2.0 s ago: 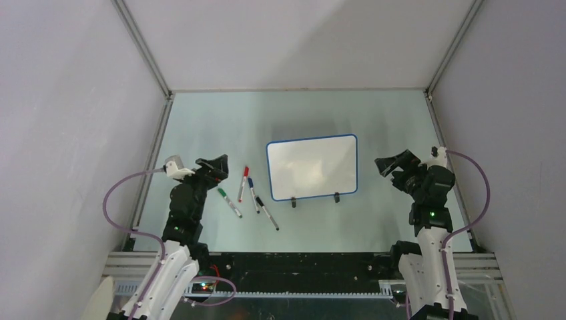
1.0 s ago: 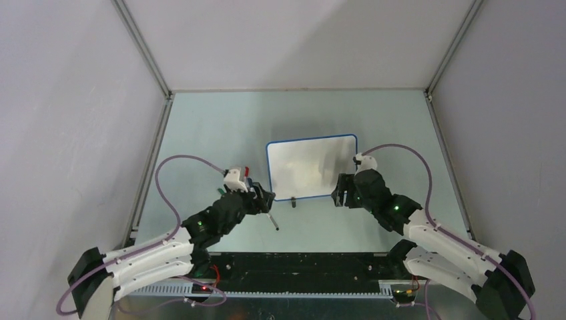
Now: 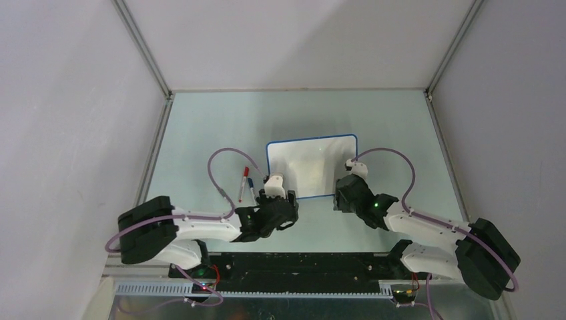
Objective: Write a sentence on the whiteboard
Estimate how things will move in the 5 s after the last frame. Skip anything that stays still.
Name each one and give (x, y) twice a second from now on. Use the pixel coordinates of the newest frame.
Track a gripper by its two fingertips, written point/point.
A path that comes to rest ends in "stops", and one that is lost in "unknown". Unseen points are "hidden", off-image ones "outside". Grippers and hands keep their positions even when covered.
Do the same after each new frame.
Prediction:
blue-framed whiteboard: (312, 167) (312, 167) (312, 167) (311, 163) (310, 153) stops
black marker with white barrel: hidden hidden hidden (268, 214) (268, 214) (268, 214) (268, 214) (268, 214) (268, 214) hidden (274, 201)
black marker cap: (259, 202) (259, 202) (259, 202) hidden hidden hidden (259, 202) (259, 202) (259, 202) hidden (266, 189)
robot's left gripper: (280, 203)/(297, 204) (290, 202)/(301, 202) (291, 199)/(295, 200) (288, 193)/(291, 193) (287, 180)/(289, 180) (272, 179)/(285, 178) (241, 182)/(260, 179) (224, 190)/(244, 184) (218, 192)/(240, 184) (217, 194)/(239, 185) (239, 192)/(259, 188)
robot's right gripper: (335, 200)/(345, 200) (335, 197)/(343, 197) (335, 197)/(338, 197) (332, 193)/(334, 193) (330, 182)/(332, 182) (325, 178)/(338, 179) (304, 198)/(315, 194) (266, 210)/(276, 204) (270, 221)/(279, 215) (274, 222)/(275, 221) (280, 211)/(280, 211)

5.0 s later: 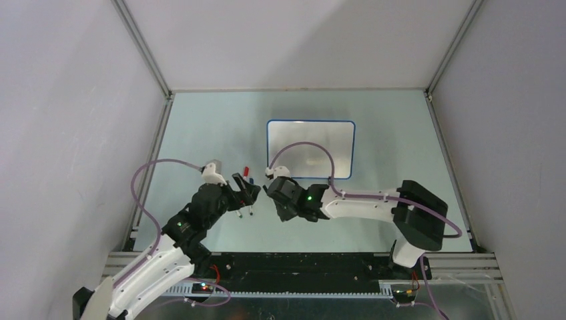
black marker with white barrel: (274, 201) (269, 205) (268, 202) (268, 198) (268, 194) (270, 185) (271, 184) (271, 184) (270, 183) (273, 185) (286, 191)
black marker cap: (266, 189) (257, 190) (256, 186) (255, 182) (255, 177) (254, 172) (254, 171) (254, 171) (253, 170) (242, 165) (232, 164)
robot's left gripper: (239, 192)/(258, 187) (252, 185)/(265, 180) (257, 185)/(265, 180) (261, 183)/(261, 183) (261, 178)/(261, 178) (259, 170)/(259, 170) (258, 168)/(258, 168) (258, 168)/(258, 168) (257, 168)/(257, 168) (257, 169)/(257, 169) (237, 168)/(237, 168)
robot's right gripper: (280, 212)/(280, 212) (275, 212)/(275, 212) (274, 211)/(274, 211) (272, 206)/(272, 206) (271, 203)/(284, 196) (258, 187)/(270, 181) (258, 180)/(266, 177) (259, 181)/(263, 179) (259, 181)/(262, 180) (262, 182)/(263, 182) (284, 193)/(285, 193)

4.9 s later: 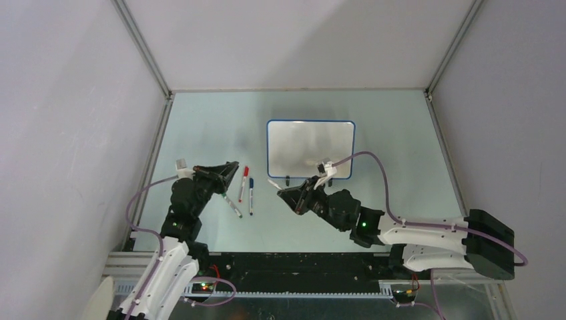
black marker with white barrel: (282, 190) (298, 193) (304, 194) (306, 194) (313, 188) (321, 187) (336, 184) (338, 178) (335, 172) (330, 163) (326, 160)
black marker cap: (232, 164) hidden hidden hidden hidden (238, 190) stops
robot's left gripper: (237, 163)/(237, 163) (233, 190)/(233, 190) (225, 201)/(229, 197) (228, 194)/(242, 185) (246, 173)/(265, 176) (247, 159)/(267, 166) (237, 161)/(259, 162) (223, 174)/(244, 169) (225, 173)/(244, 166) (219, 146)/(237, 138) (222, 140)/(240, 134)
robot's right gripper: (279, 191)/(280, 191) (299, 193)/(300, 193) (299, 196)/(300, 196) (301, 196)/(302, 195) (308, 185)/(309, 185) (314, 191)/(316, 190) (328, 184)/(329, 184) (333, 177)/(335, 177) (331, 172)/(332, 172) (326, 163)/(328, 163) (322, 160)/(323, 160)

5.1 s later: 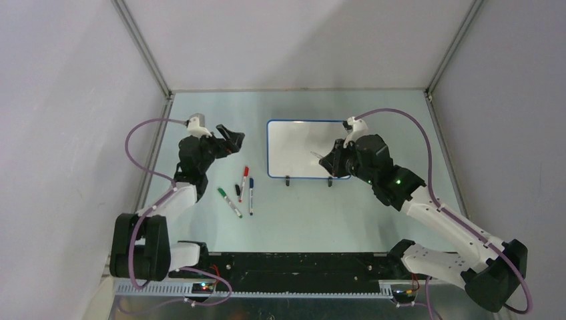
robot's left gripper: (225, 139)/(242, 134) (239, 138)/(254, 136) (250, 138)/(259, 139) (263, 132)/(265, 132) (269, 133)/(270, 133) (270, 139)/(270, 139) (268, 147)/(271, 147) (244, 142)/(260, 144) (227, 131)/(248, 134) (228, 141)/(247, 144) (226, 135)/(245, 138)

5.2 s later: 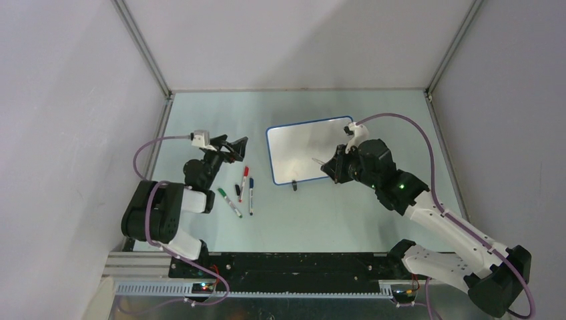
black marker with white barrel: (327, 165) (328, 166) (328, 166) (324, 166) (316, 162) (306, 147) (296, 133) (297, 139) (297, 144) stops
robot's left gripper: (227, 134)/(246, 137) (227, 135)/(249, 137) (233, 135)/(255, 139) (241, 125)/(260, 131) (247, 123)/(258, 128) (253, 123)/(262, 129) (259, 123)/(265, 129) (264, 122)/(268, 128) (268, 127)/(269, 129) (270, 130)/(271, 132) (271, 131)/(271, 131)
robot's right gripper: (323, 167)/(324, 166) (324, 168)/(325, 168) (324, 169)/(326, 168) (321, 167)/(322, 167) (313, 165)/(314, 165) (305, 158)/(306, 157) (295, 134)/(296, 133) (298, 144)/(299, 144) (294, 147)/(295, 146) stops

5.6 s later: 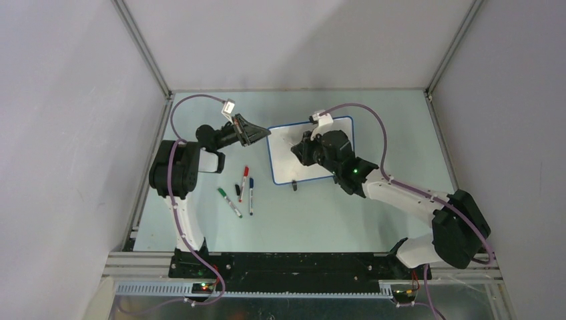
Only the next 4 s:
black marker with white barrel: (295, 146) (289, 144) (287, 142) (286, 142) (285, 142) (285, 142) (285, 145) (286, 149) (287, 152)
robot's right gripper: (293, 148)/(294, 148) (286, 145)/(287, 144) (285, 142)/(286, 142) (283, 142)/(284, 141) (282, 140)/(283, 140) (281, 142)/(282, 142) (281, 143)/(283, 142) (282, 151)/(284, 150) (281, 151)/(283, 151)

